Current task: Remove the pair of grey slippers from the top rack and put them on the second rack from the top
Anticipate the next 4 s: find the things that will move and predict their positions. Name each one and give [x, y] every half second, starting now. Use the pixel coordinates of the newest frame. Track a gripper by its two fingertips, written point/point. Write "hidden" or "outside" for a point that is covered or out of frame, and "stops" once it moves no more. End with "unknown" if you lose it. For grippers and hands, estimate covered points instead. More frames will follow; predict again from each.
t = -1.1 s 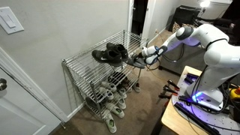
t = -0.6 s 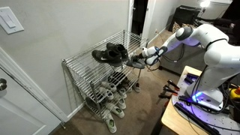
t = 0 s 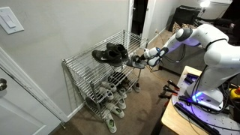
gripper: [139, 59]/[136, 62] [139, 59]/[136, 62] [141, 56]/[138, 60] [144, 54]/[141, 58] [147, 52]/[143, 57] [150, 55]/[146, 59] [152, 59]/[146, 62] [153, 56]/[145, 58] [153, 55]/[146, 57]

